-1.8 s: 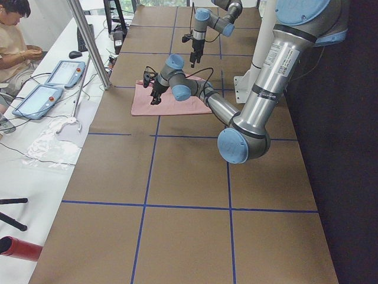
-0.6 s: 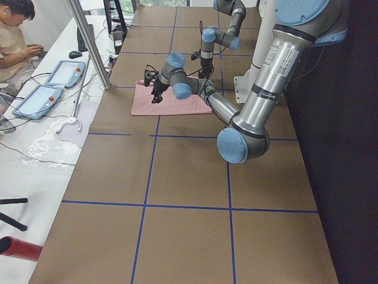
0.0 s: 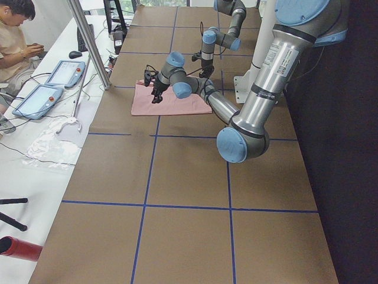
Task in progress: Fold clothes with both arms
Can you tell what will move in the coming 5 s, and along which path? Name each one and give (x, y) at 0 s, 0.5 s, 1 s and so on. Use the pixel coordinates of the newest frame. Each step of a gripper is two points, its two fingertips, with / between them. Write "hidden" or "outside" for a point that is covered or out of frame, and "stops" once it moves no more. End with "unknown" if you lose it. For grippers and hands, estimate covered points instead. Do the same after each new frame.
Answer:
pink cloth garment: (172, 95) (172, 95) (172, 95) (172, 95) (173, 94) (174, 94) (174, 94) (174, 94) (177, 93) (181, 90) (184, 88)
robot's left gripper: (153, 103)/(153, 95) (153, 103)/(153, 95) (155, 103)/(154, 95) (183, 97)/(180, 89) (208, 103)/(203, 96) (214, 109)/(209, 103) (217, 112)/(212, 106) (217, 112)/(214, 108) (215, 109)/(215, 108) (216, 104)/(216, 104) (221, 86)/(221, 86)
robot's right gripper: (203, 85)/(207, 82) (204, 85)/(206, 83) (204, 83)/(204, 83) (205, 79)/(205, 78) (206, 77)/(206, 77) (206, 77)/(206, 77) (206, 77)/(206, 77) (206, 77)/(206, 77) (206, 77)/(206, 77) (207, 75)/(207, 75) (216, 62)/(216, 62)

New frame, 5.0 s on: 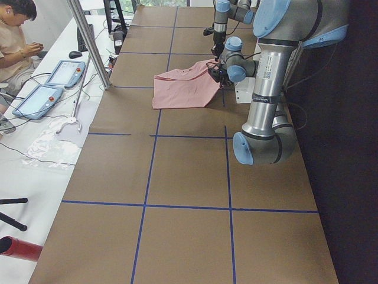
pink cloth garment: (185, 88) (181, 88) (178, 89) (174, 90) (167, 89) stops
robot's left gripper: (220, 88)/(220, 88) (206, 79)/(206, 79) (185, 86)/(185, 86) (175, 90)/(175, 90) (155, 100)/(155, 100) (141, 106)/(141, 101) (143, 107)/(143, 102) (140, 124)/(143, 118) (136, 155)/(141, 147) (144, 180)/(152, 164) (158, 188)/(166, 168)
robot's right gripper: (215, 63)/(216, 63) (199, 58)/(200, 58) (178, 60)/(179, 60) (170, 68)/(171, 68) (160, 73)/(161, 73) (147, 69)/(151, 67) (142, 53)/(150, 50) (150, 22)/(155, 19) (162, 7)/(164, 3) (170, 6)/(171, 2) (173, 7)/(175, 3)

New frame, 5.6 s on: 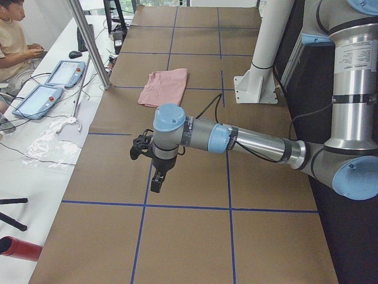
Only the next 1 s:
robot's left gripper: (157, 191)/(165, 172) (165, 198)/(171, 178) (168, 206)/(173, 184)

